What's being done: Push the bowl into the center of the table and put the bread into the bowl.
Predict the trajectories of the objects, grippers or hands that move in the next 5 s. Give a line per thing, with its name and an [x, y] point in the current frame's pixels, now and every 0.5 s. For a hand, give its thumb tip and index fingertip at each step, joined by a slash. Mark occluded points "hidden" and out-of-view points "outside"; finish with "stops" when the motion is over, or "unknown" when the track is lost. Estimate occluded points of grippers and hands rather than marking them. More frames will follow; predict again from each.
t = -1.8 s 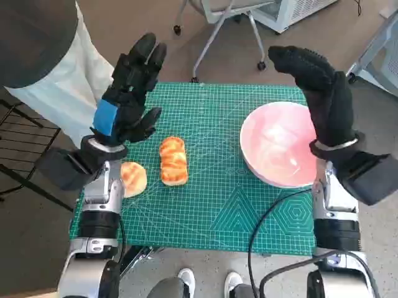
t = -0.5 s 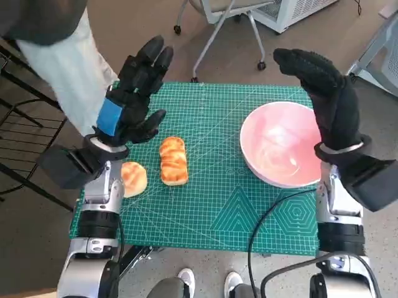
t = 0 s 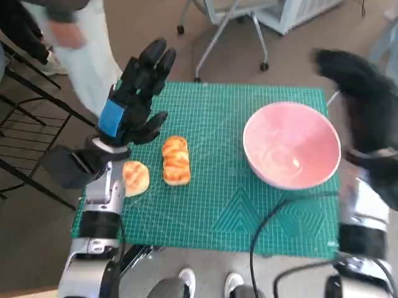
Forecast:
pink bowl: [288, 145] [288, 145] [288, 145] [288, 145] [288, 145] [286, 144] [278, 141] [269, 142] [259, 144] [248, 144] [239, 144]
left robot hand: [165, 114]/[173, 50] [165, 114]/[173, 51] [163, 113]/[170, 50] [160, 112]/[167, 49] [155, 114]/[160, 52] [149, 117]/[152, 55] [145, 119]/[145, 56] [142, 120]/[141, 56] [141, 121]/[139, 58] stops
right robot hand: [382, 84]/[315, 55] outside outside [397, 109]/[390, 104] [390, 109]/[367, 104] [378, 105]/[346, 100] [365, 100]/[333, 96] [351, 98]/[321, 95] [335, 96]/[307, 95] [322, 94]/[294, 93] [312, 90]/[284, 90]
human hand: [81, 42]/[73, 48] [124, 25]/[114, 34] [135, 15]/[133, 25] [138, 8]/[144, 19] [125, 7]/[133, 19] [104, 9]/[114, 22] [92, 13]/[101, 25] [86, 14]/[96, 26] [87, 15]/[98, 28] [101, 18]/[110, 31] [114, 23]/[121, 35]

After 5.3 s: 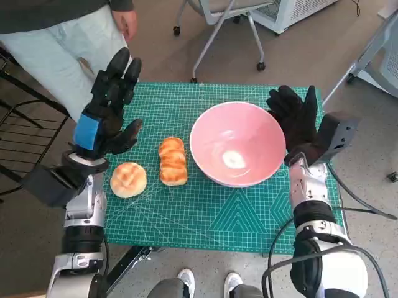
left robot hand: [140, 121]/[139, 59] [146, 121]/[146, 60] [154, 121]/[157, 60] [163, 122]/[170, 58] [173, 122]/[176, 50] [175, 129]/[179, 53] [157, 147]/[175, 80] [145, 163]/[175, 109] [149, 170]/[180, 125] [153, 171]/[181, 132] [158, 171]/[186, 136]
right robot hand: [312, 86]/[284, 86] [330, 73]/[299, 71] [353, 79]/[304, 62] [377, 92]/[305, 56] [373, 95]/[297, 57] [361, 97]/[285, 60] [343, 101]/[270, 66] [342, 100]/[270, 66] [344, 98]/[272, 65] [353, 92]/[280, 63] [356, 92]/[282, 63]
human hand: [121, 30]/[127, 41] [133, 35]/[138, 44] [137, 37]/[142, 45] [139, 37]/[144, 45] [138, 37]/[143, 45] [140, 36]/[145, 44] [143, 36]/[148, 44] [141, 36]/[146, 45] stops

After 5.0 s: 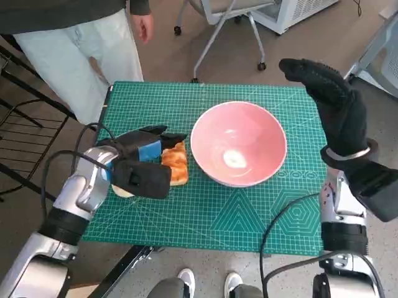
long ridged bread: [173, 161] [175, 161] [177, 160] [179, 160] [179, 164] [175, 169] [172, 172] [168, 167] [168, 149] [182, 126] [218, 108]
left robot hand: [158, 171]/[187, 136] [163, 168]/[190, 135] [167, 166]/[193, 138] [169, 165]/[194, 142] [167, 167]/[192, 149] [162, 170]/[188, 155] [158, 172]/[185, 158] [153, 168]/[180, 152] [152, 153]/[179, 132] [164, 133]/[192, 106] [201, 115]/[232, 84]

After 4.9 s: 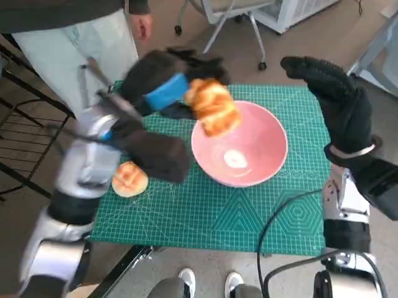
long ridged bread: [212, 106] [244, 113] [243, 129] [247, 141] [246, 147] [227, 149] [235, 149] [233, 150] stops
left robot hand: [194, 114]/[225, 81] [227, 120]/[259, 92] [225, 130]/[257, 112] [221, 132]/[261, 111] [210, 128]/[254, 88] [180, 134]/[217, 76] [124, 156]/[156, 95] [105, 184]/[139, 122] [111, 189]/[144, 130] [110, 189]/[143, 139] [114, 187]/[145, 148]
right robot hand: [361, 89]/[283, 61] [365, 91]/[287, 63] [372, 93]/[292, 64] [373, 94]/[294, 65] [371, 95]/[292, 65] [368, 95]/[289, 65] [366, 94]/[286, 66] [365, 92]/[284, 65] [365, 91]/[284, 65] [367, 91]/[286, 64] [370, 91]/[288, 64]

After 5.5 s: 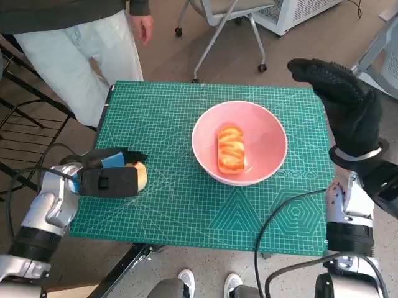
round bread bun: [129, 176] [136, 171] [138, 165] [160, 125] [221, 107] [256, 114] [250, 124] [258, 148] [256, 151] [254, 153] [252, 155]
left robot hand: [117, 184]/[147, 158] [123, 179]/[153, 157] [122, 173]/[155, 152] [142, 139]/[178, 108] [199, 117]/[242, 89] [238, 123]/[279, 102] [233, 129]/[272, 107] [228, 129]/[272, 89] [207, 119]/[235, 65] [187, 110]/[198, 41] [174, 105]/[176, 27]
right robot hand: [372, 91]/[290, 64] [373, 91]/[290, 63] [375, 87]/[291, 62] [373, 87]/[288, 62] [372, 85]/[286, 60] [379, 84]/[292, 58] [387, 85]/[299, 58] [390, 85]/[302, 57] [382, 81]/[296, 52] [374, 78]/[291, 47] [369, 76]/[288, 45]
human hand: [139, 37]/[144, 45] [141, 36]/[146, 44] [138, 34]/[143, 42] [143, 35]/[148, 43] [138, 35]/[143, 43] [136, 37]/[141, 45] [136, 35]/[140, 43] [131, 34]/[136, 42] [98, 42]/[97, 53] [66, 51]/[59, 64] [47, 56]/[36, 71]

